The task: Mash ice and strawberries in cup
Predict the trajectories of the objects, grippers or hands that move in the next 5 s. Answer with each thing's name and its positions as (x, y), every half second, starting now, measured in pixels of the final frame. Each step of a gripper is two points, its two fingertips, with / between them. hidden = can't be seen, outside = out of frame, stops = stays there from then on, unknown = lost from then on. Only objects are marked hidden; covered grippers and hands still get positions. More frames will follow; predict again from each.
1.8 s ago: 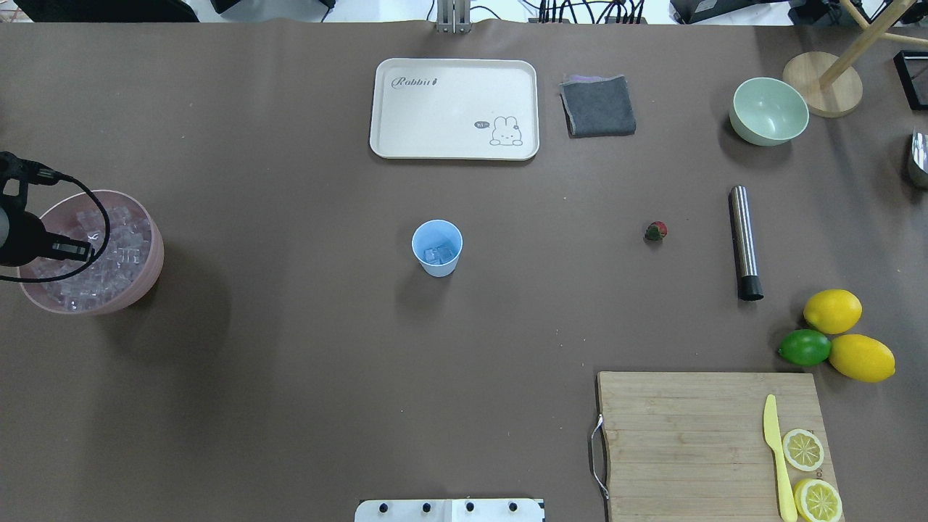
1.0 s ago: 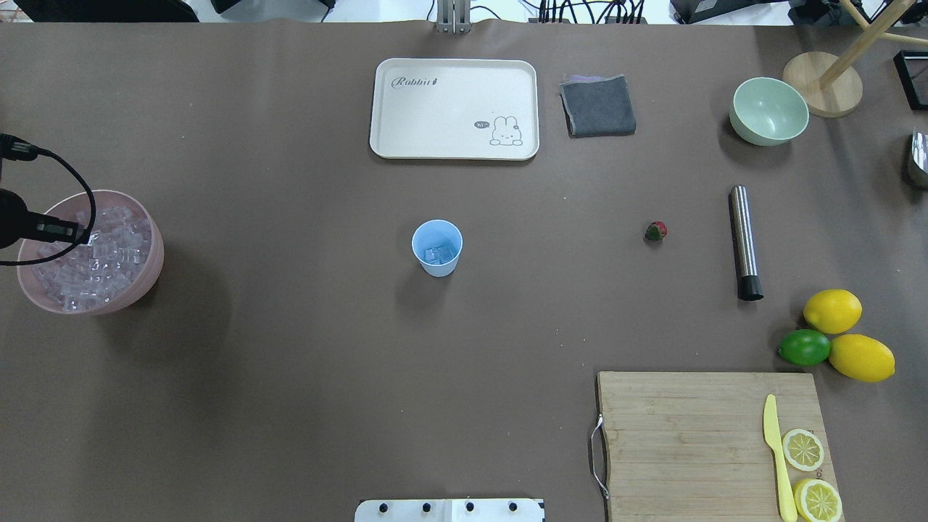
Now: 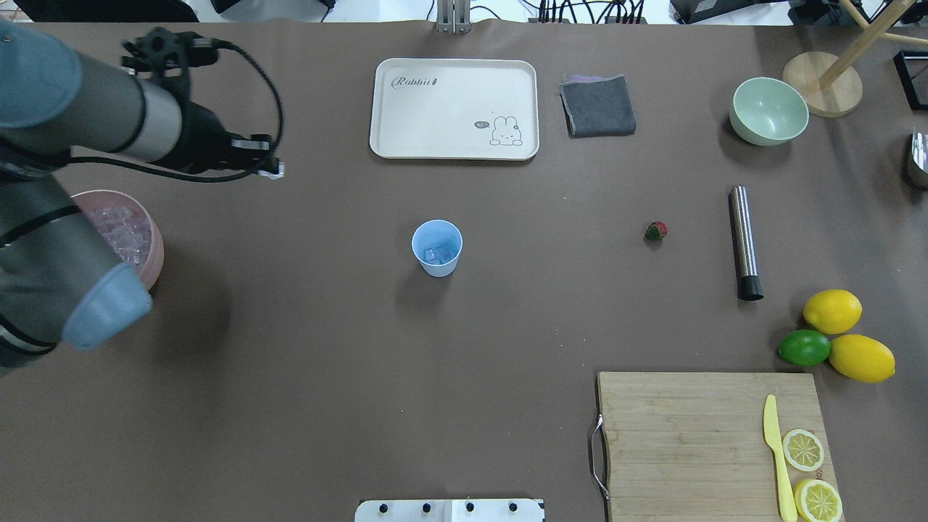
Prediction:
clear ice cube: (273, 170) (360, 207) (442, 242) stops
robot's left gripper: (329, 180)/(343, 179) (416, 231)/(430, 231) (423, 244)/(436, 244) (421, 236)/(451, 233) (384, 196)/(438, 189) (208, 90)/(265, 97) outside/(34, 57) outside outside outside outside
robot's right gripper: outside outside outside outside outside outside (896, 145)/outside (757, 173)/(805, 161) (690, 197)/(736, 179) (661, 211)/(703, 195) (646, 226)/(687, 210)

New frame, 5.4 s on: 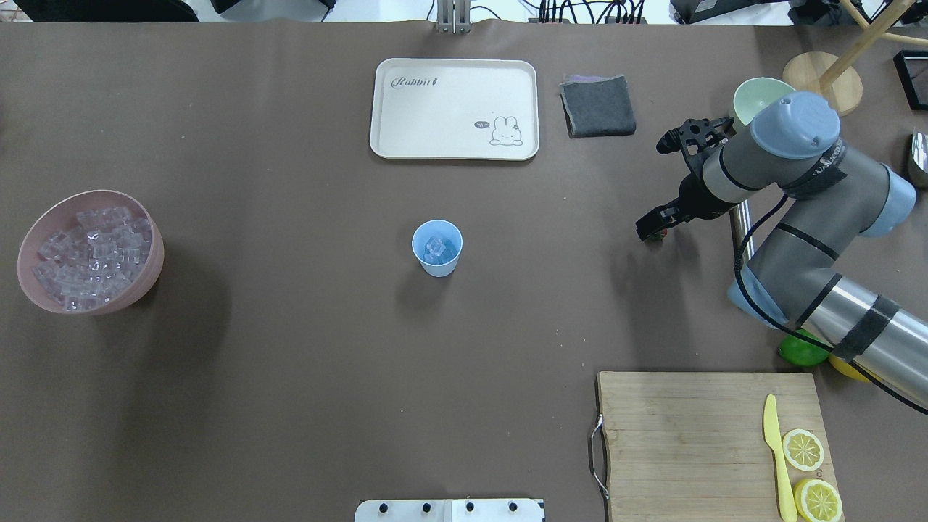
red strawberry: (655, 232) (655, 232) (653, 224) (621, 202) (504, 196) (432, 223) (421, 239) (431, 251) stops
robot's right gripper: (639, 236)/(679, 220) (639, 241)/(673, 227) (646, 234)/(662, 227) (603, 194)/(621, 189) (482, 205)/(502, 201) (423, 230)/(445, 226) (421, 232)/(442, 227) (419, 242)/(442, 237) (417, 229)/(472, 222) (556, 169)/(614, 172) (721, 172)/(780, 173)

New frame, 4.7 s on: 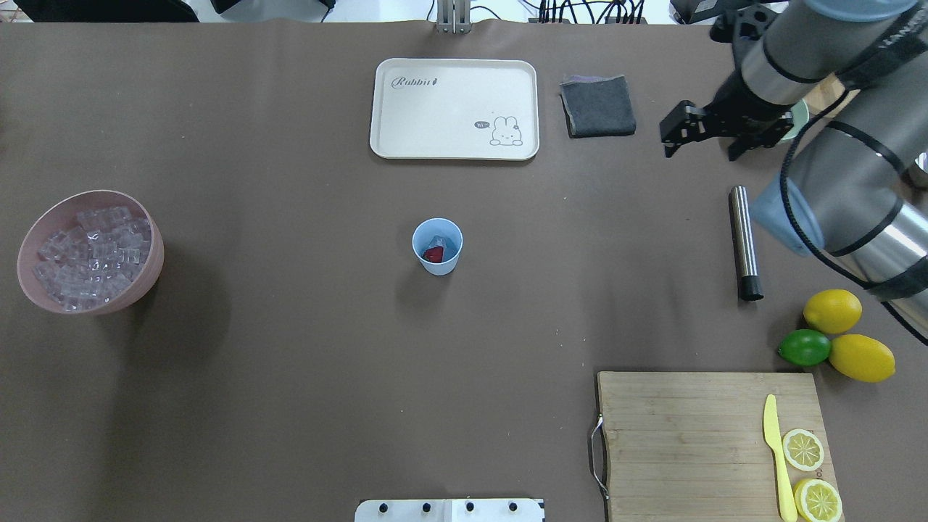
steel muddler with black tip: (745, 242) (745, 242) (745, 242) (745, 242) (745, 242) (745, 242) (745, 242) (745, 242) (744, 235) (743, 228) (743, 221)
robot's right gripper: (636, 155)/(694, 159) (752, 192)/(811, 194) (740, 194)/(795, 197) (705, 199)/(756, 200) (714, 210)/(765, 210) (716, 212)/(766, 211) (716, 214)/(766, 213) (715, 217)/(765, 216) (719, 220)/(753, 219) (725, 217)/(740, 217) (722, 199)/(737, 199)

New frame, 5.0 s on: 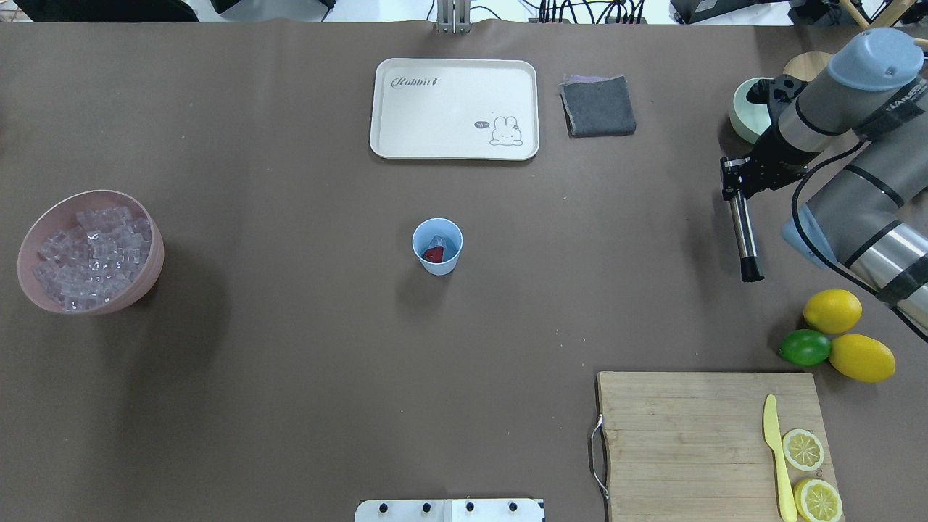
steel muddler with black tip: (742, 222) (748, 194) (738, 170) (696, 147) (637, 134) (607, 136) (577, 131) (496, 184) (452, 232) (414, 204) (418, 167)
robot's right gripper: (722, 200)/(737, 201) (730, 172)/(745, 172) (711, 142)/(725, 141) (674, 112)/(688, 107) (615, 110)/(627, 102) (576, 118)/(586, 107) (553, 107)/(562, 95) (479, 151)/(488, 138) (432, 209)/(441, 195) (397, 195)/(408, 181) (388, 142)/(402, 129)

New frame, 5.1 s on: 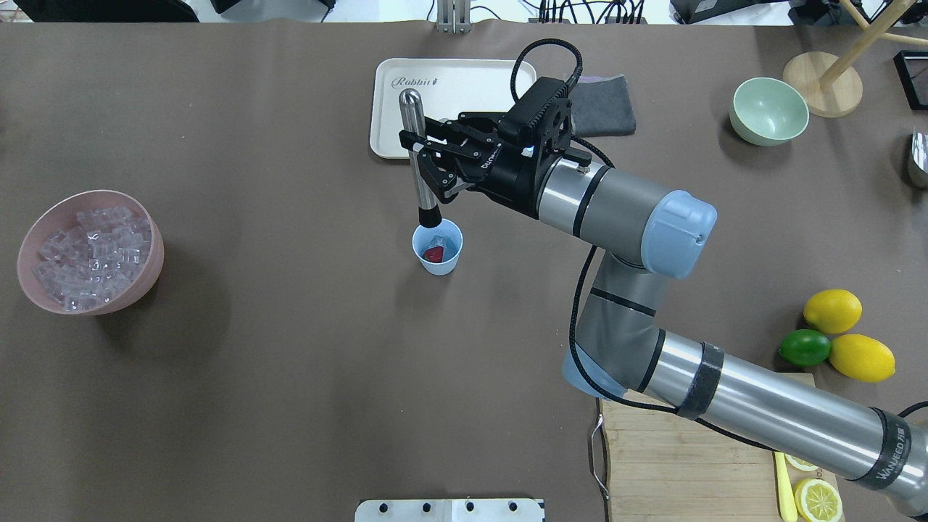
steel muddler with black tip: (420, 158) (434, 175) (429, 189) (424, 205) (425, 206) (430, 206) (429, 194) (420, 168) (421, 173) (426, 185) (432, 193)
robot's right gripper: (394, 137)/(408, 124) (413, 150)/(426, 138) (410, 168)/(423, 156) (402, 188)/(415, 175) (402, 189)/(415, 176) (407, 190)/(419, 177) (409, 182)/(421, 170) (395, 145)/(409, 132) (400, 147)/(414, 134) (402, 164)/(416, 152) (408, 174)/(421, 162)

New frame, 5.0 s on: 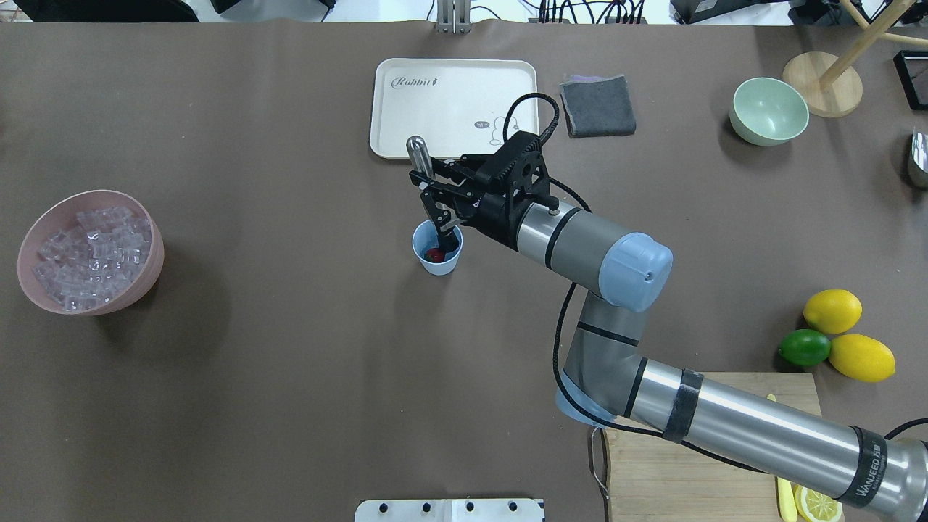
steel muddler with black tip: (432, 193) (435, 194) (427, 162) (426, 126) (586, 77) (697, 87) (770, 155) (785, 217) (769, 227) (758, 226) (744, 231)
robot's right gripper: (408, 174)/(421, 162) (412, 177)/(425, 165) (404, 141)/(417, 129) (392, 101)/(409, 91) (515, 44)/(532, 36) (696, 58)/(713, 56) (756, 140)/(775, 140) (764, 196)/(780, 195) (750, 209)/(765, 209) (739, 207)/(754, 206) (729, 208)/(759, 206)

